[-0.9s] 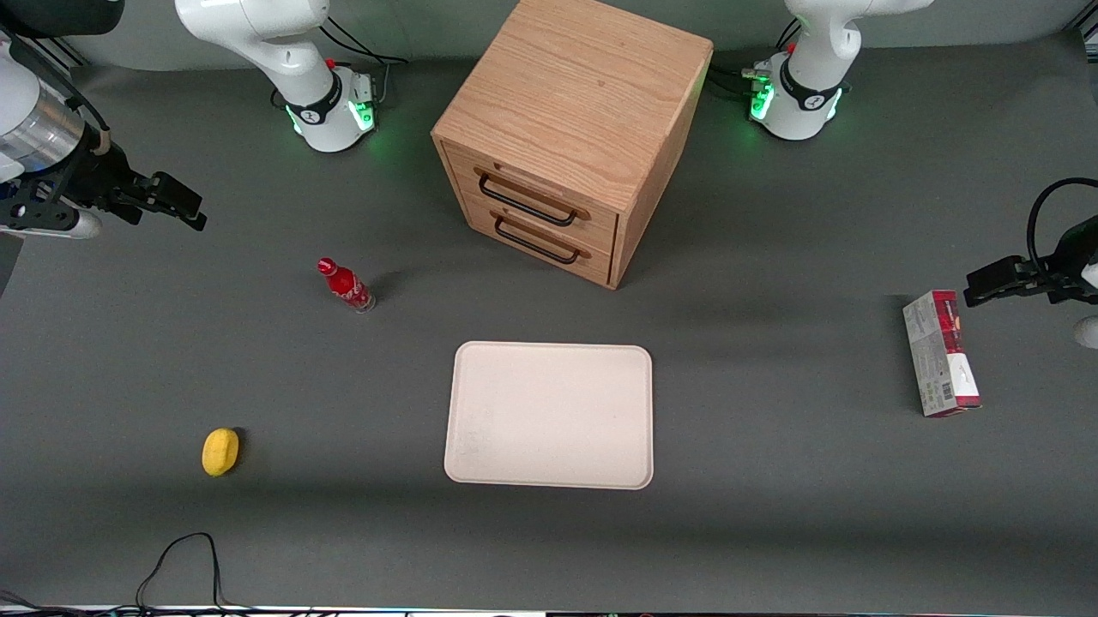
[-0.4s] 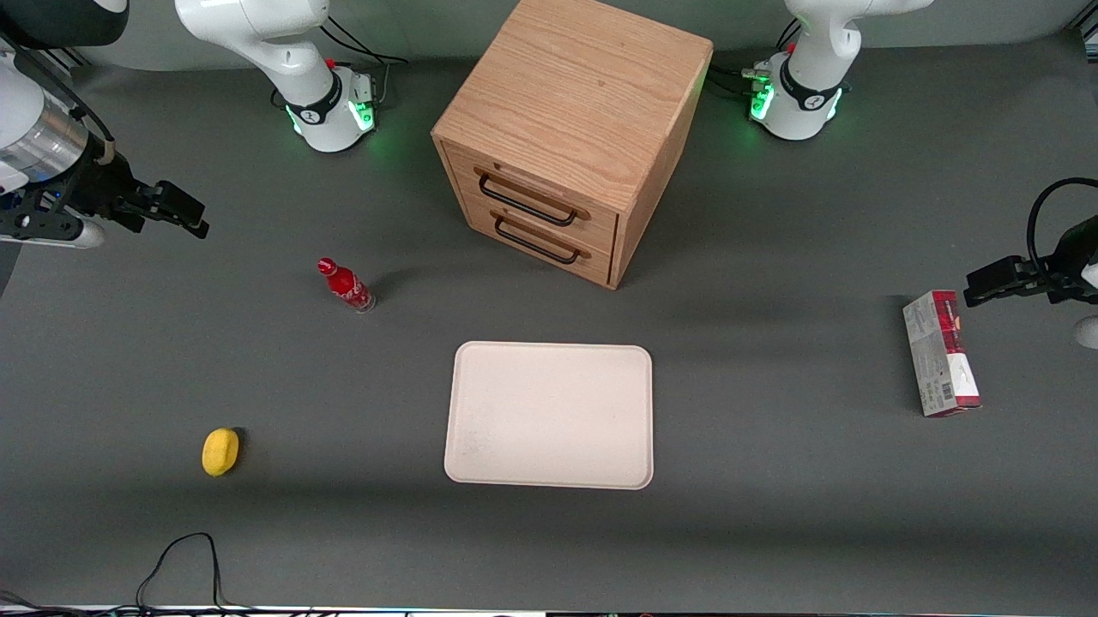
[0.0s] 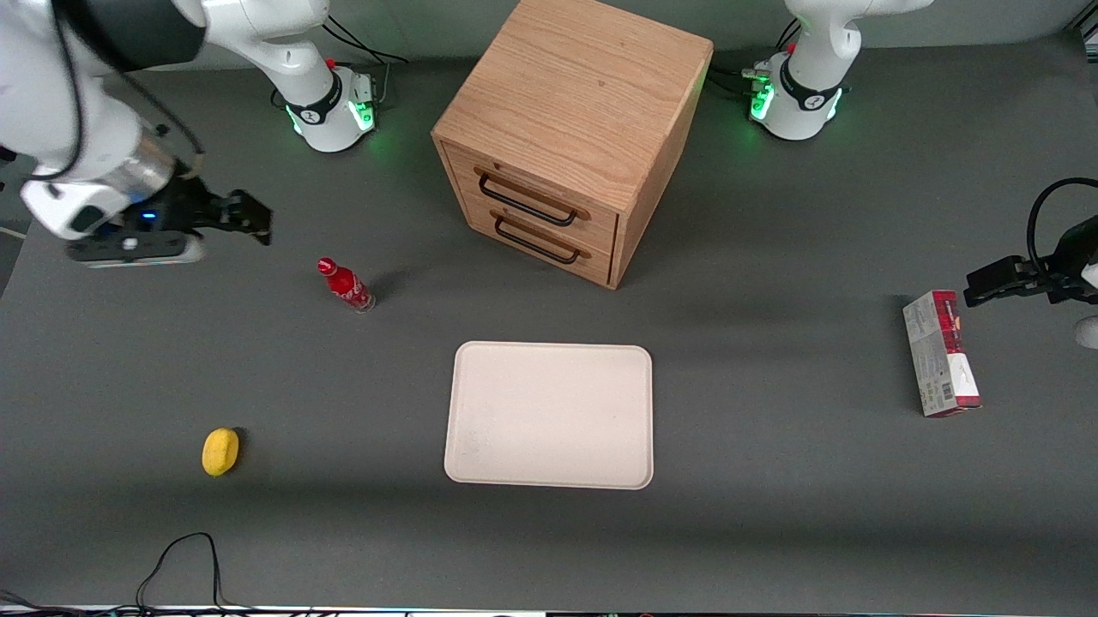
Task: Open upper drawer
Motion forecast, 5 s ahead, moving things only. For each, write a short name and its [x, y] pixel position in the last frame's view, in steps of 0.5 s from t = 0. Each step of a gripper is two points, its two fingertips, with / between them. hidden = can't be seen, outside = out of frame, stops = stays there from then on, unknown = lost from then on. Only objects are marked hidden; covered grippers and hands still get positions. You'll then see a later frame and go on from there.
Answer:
upper wooden drawer with black handle: [561, 142] [561, 142] [561, 142] [561, 142] [561, 142] [554, 154] [546, 169] [527, 202] [509, 234] [496, 258] [492, 264]
gripper: [205, 244]/[268, 239] [337, 234]/[393, 198] [446, 213]/[478, 161] [490, 225]/[516, 174] [496, 243]/[521, 195] [502, 251]/[526, 204] [493, 277]/[518, 230] [465, 328]/[494, 282] [429, 362]/[462, 316] [411, 388]/[444, 341] [378, 408]/[418, 359]

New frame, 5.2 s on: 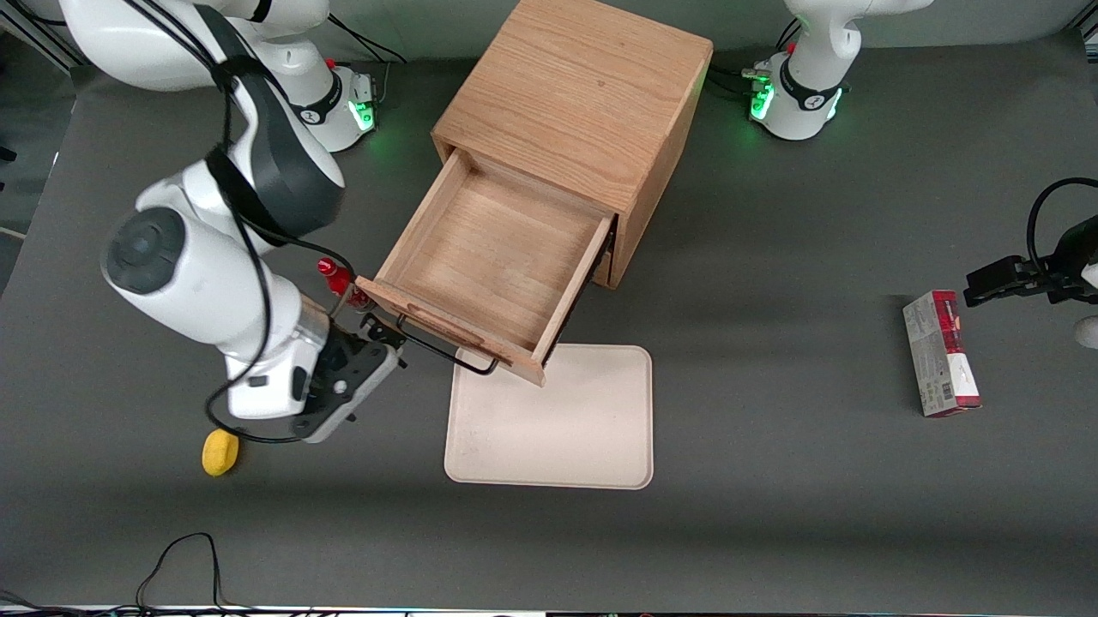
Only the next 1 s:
gripper: [352, 415]/[400, 366] [235, 337]/[303, 314] [144, 242]/[208, 237]

